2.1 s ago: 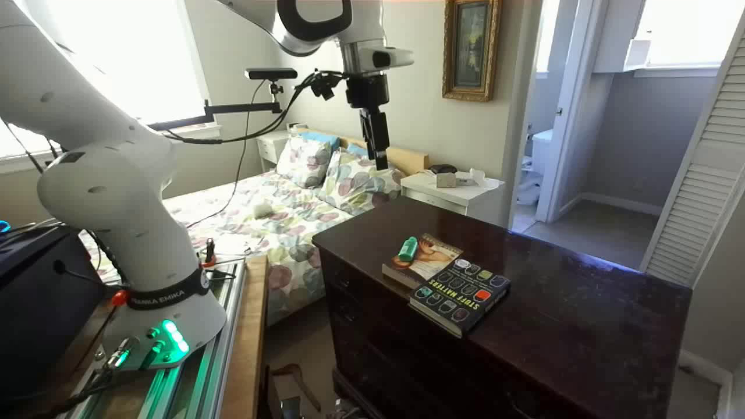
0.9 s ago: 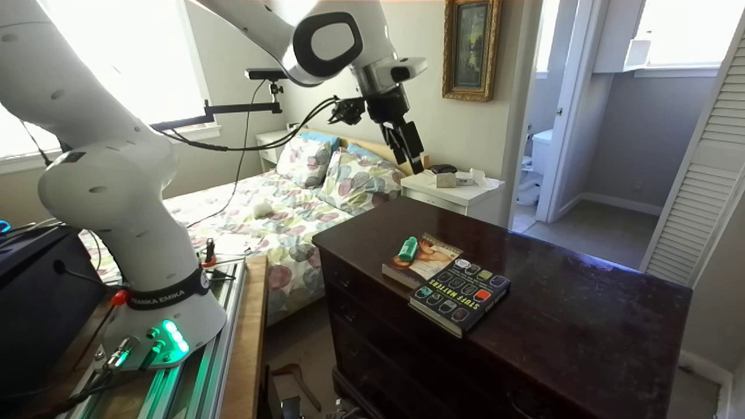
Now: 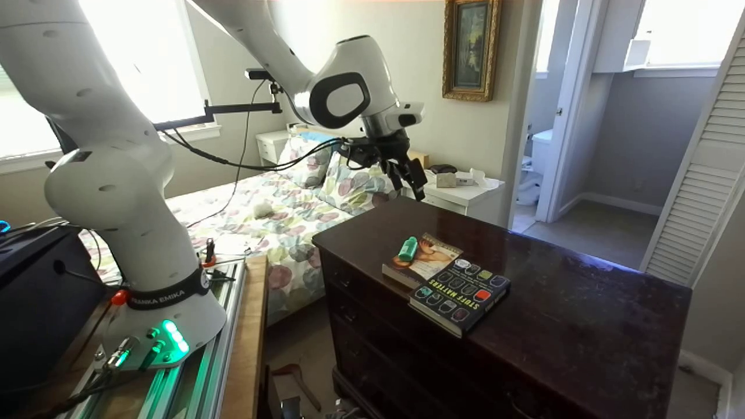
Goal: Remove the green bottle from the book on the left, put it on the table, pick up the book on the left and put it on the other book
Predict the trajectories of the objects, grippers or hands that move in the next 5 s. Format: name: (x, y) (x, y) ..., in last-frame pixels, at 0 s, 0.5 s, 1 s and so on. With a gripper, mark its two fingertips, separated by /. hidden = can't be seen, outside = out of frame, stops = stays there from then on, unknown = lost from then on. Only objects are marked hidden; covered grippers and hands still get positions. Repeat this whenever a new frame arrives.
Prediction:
small green bottle: (409, 249) (409, 249) (409, 249) (409, 249) (409, 249) (409, 249) (408, 249) (406, 249) (403, 249) (399, 250) (390, 250)
gripper: (421, 199)/(401, 189) (421, 199)/(401, 190) (423, 206)/(403, 196) (418, 225)/(400, 212) (426, 236)/(408, 222) (422, 243)/(412, 235) (418, 238)/(418, 238) (418, 245)/(418, 245) (406, 240)/(406, 240) (414, 247)/(413, 247) (400, 249)/(399, 249)

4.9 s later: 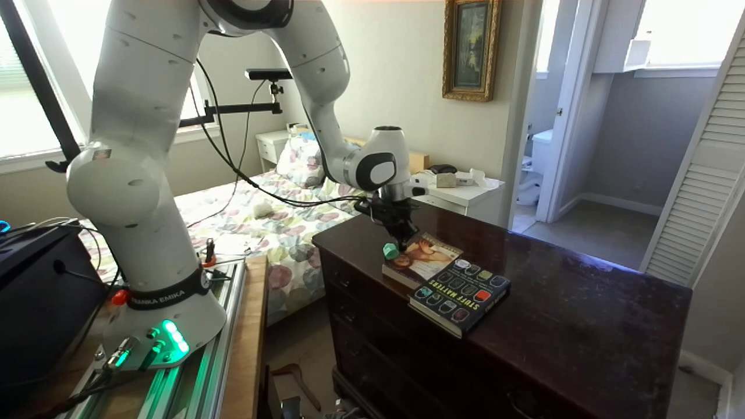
gripper: (403, 250)/(403, 250) (403, 247)/(401, 246) (416, 248)/(401, 244) (421, 247)/(397, 243) (425, 251)/(400, 248) (423, 256)/(399, 253) (430, 257)/(405, 255) (423, 255)/(399, 252) stops

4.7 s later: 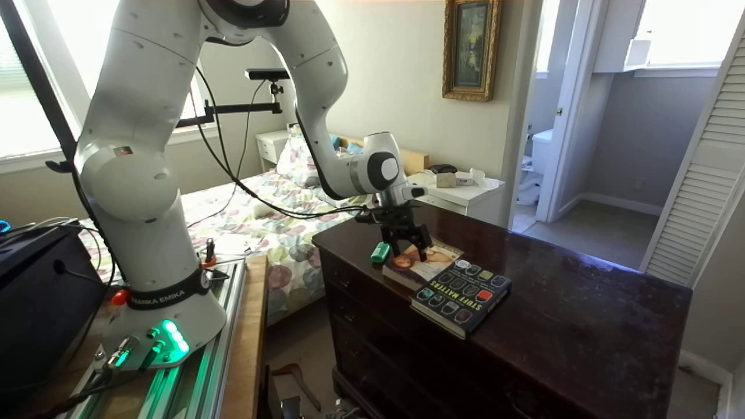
orange and cream paperback book: (423, 264) (426, 265) (429, 266) (432, 267) (438, 269) stops
black Stuff Matters book: (462, 297) (464, 298) (466, 299) (470, 302) (479, 308) (485, 311) stops
gripper: (423, 260)/(399, 257) (426, 260)/(402, 257) (429, 258)/(406, 254) (430, 257)/(408, 253) (427, 261)/(414, 258) (424, 261)/(417, 260) (430, 259)/(412, 256) (434, 260)/(410, 258) (438, 265)/(413, 265) (435, 267)/(409, 268) (432, 268)/(406, 270)

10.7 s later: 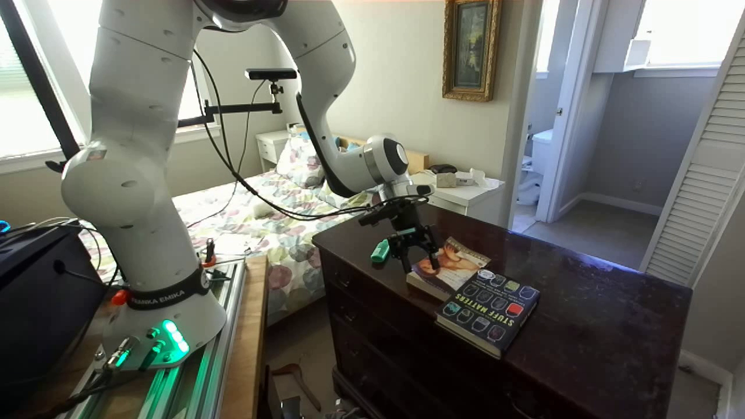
orange and cream paperback book: (448, 270) (448, 270) (448, 270) (448, 269) (449, 268) (449, 267) (449, 264) (450, 260) (456, 248) (462, 239) (465, 243)
gripper: (436, 268)/(410, 272) (436, 267)/(411, 271) (436, 266)/(410, 270) (438, 264)/(414, 269) (445, 261)/(422, 266) (446, 264)/(424, 269) (444, 268)/(434, 269) (444, 259)/(444, 259) (454, 242)/(454, 242) (459, 226)/(459, 227) (460, 231)/(460, 231)

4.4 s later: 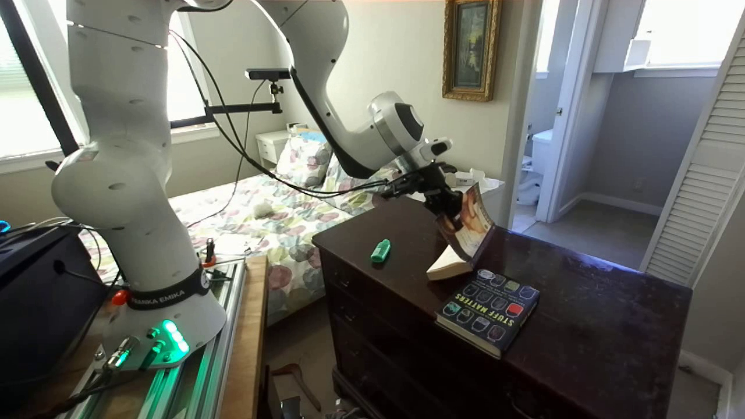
orange and cream paperback book: (461, 239) (465, 241) (468, 249) (470, 253) (473, 257) (476, 261) (483, 265) (480, 269) (478, 273) (482, 277) (486, 285)
gripper: (459, 228)/(459, 228) (459, 229)/(459, 229) (463, 236)/(463, 236) (468, 243)/(468, 243) (474, 245)/(474, 245) (480, 246)/(480, 246) (486, 251)/(485, 251) (483, 258)/(483, 258) (483, 262)/(483, 262) (493, 267)/(493, 267) (495, 271)/(495, 271)

